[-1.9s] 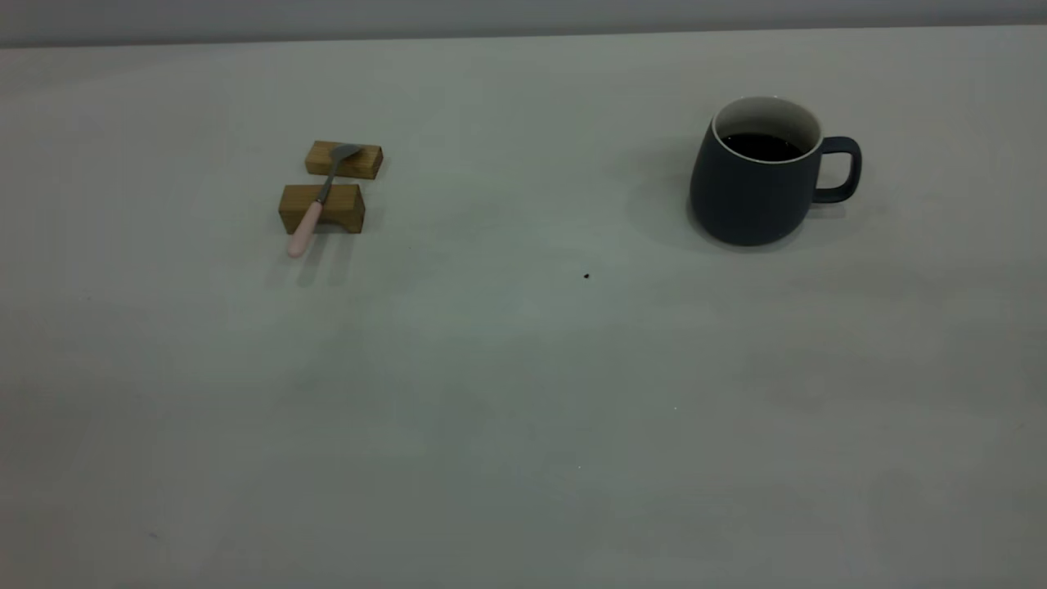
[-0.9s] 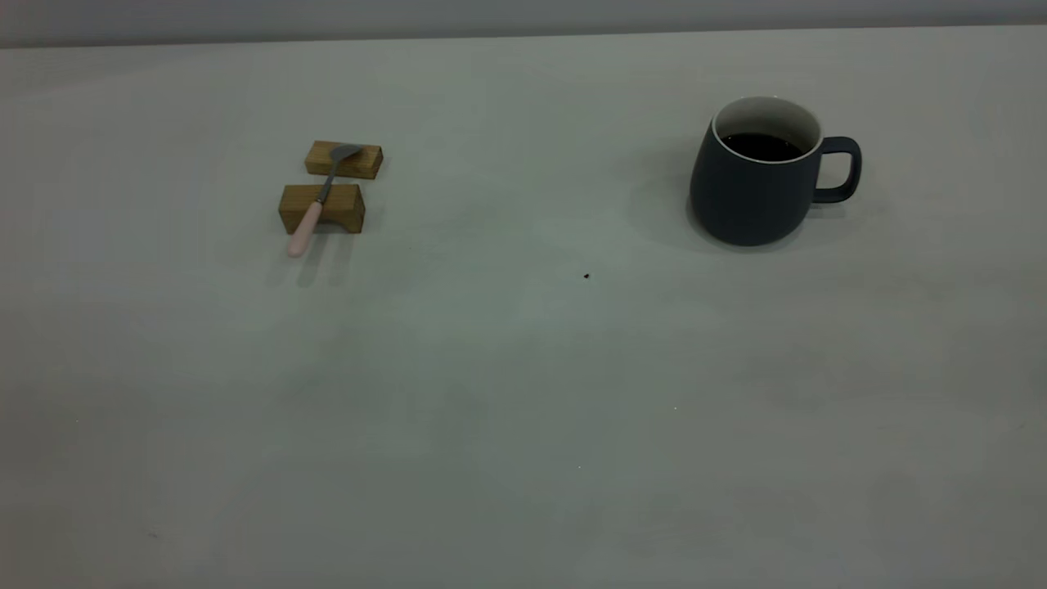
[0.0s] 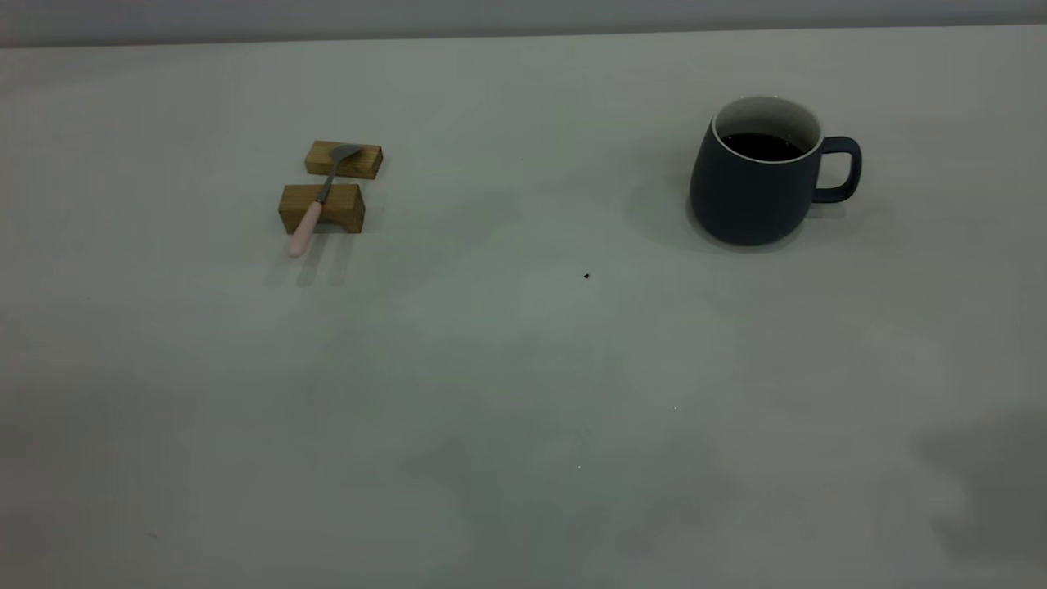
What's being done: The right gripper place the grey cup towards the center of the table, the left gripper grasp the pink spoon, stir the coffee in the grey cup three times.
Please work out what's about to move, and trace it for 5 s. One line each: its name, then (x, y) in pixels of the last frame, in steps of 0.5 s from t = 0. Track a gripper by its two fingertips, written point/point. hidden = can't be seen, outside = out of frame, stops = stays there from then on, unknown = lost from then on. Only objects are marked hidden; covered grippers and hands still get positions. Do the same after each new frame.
dark grey cup: (766, 172) (766, 172) (766, 172) (766, 172) (766, 172) (737, 171) (641, 175) (572, 184) (548, 187) stops
robot's right gripper: outside (988, 58)/(1031, 26) (912, 93)/(923, 82) (894, 109)/(906, 86) (874, 128)/(867, 78) (834, 186)/(823, 138) (697, 201)/(686, 149) (611, 201)/(606, 147) (611, 65)/(628, 41) outside outside

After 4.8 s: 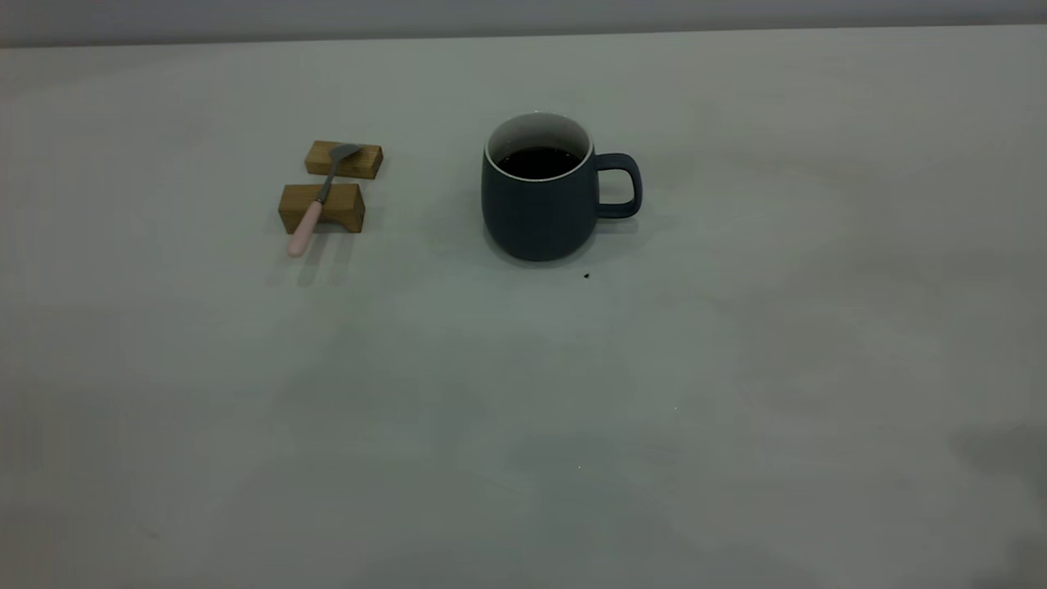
pink-handled spoon: (321, 200) (321, 200) (321, 200) (321, 200) (321, 200) (321, 200) (321, 200) (321, 200) (321, 200) (317, 196) (336, 130)
robot's left gripper: outside outside outside outside outside outside outside/(34, 96) (187, 182)/(262, 178) (271, 226)/(338, 223) (289, 264)/(334, 262) (311, 190)/(327, 188)

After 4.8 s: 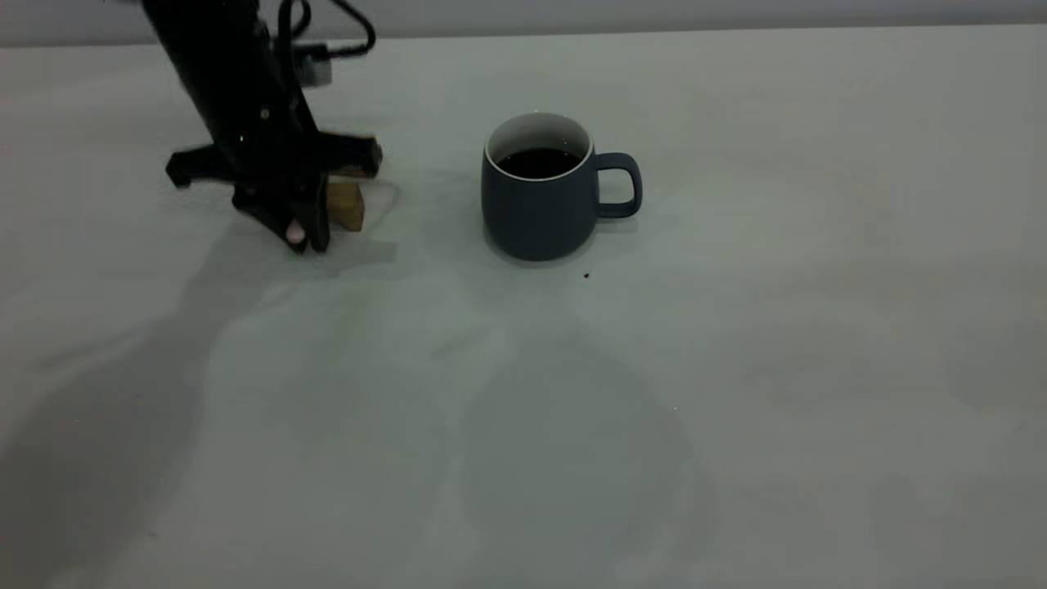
pink-handled spoon: (311, 190) (390, 10) (497, 18) (549, 58) (558, 101) (558, 106) (575, 122) (542, 125) (587, 111) (535, 138) (557, 128)
robot's left gripper: (307, 246)/(322, 245) (423, 29)/(438, 15) outside outside (645, 70)/(642, 63) (598, 55)/(594, 48) (641, 74)/(637, 65) (594, 79)/(590, 72) (643, 66)/(639, 59) (583, 95)/(581, 88) (636, 79)/(632, 72)

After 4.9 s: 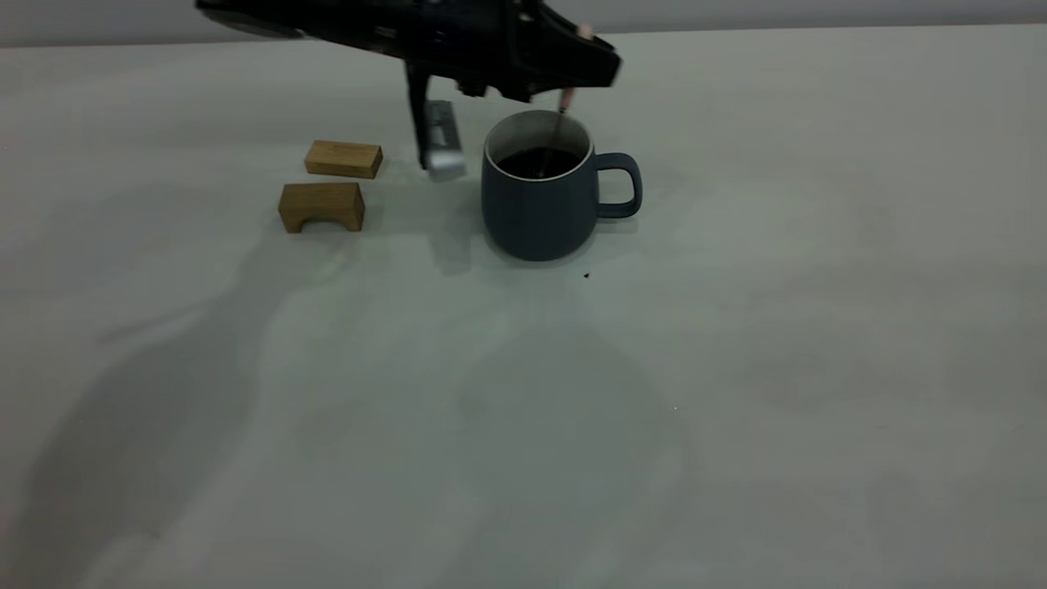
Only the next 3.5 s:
pink-handled spoon: (560, 118) (549, 158) (562, 144) (572, 138) (576, 147) stops
robot's left gripper: (618, 73)/(613, 66) (604, 129)/(604, 120) (584, 129)/(585, 116) (489, 117)/(541, 54) outside outside outside outside

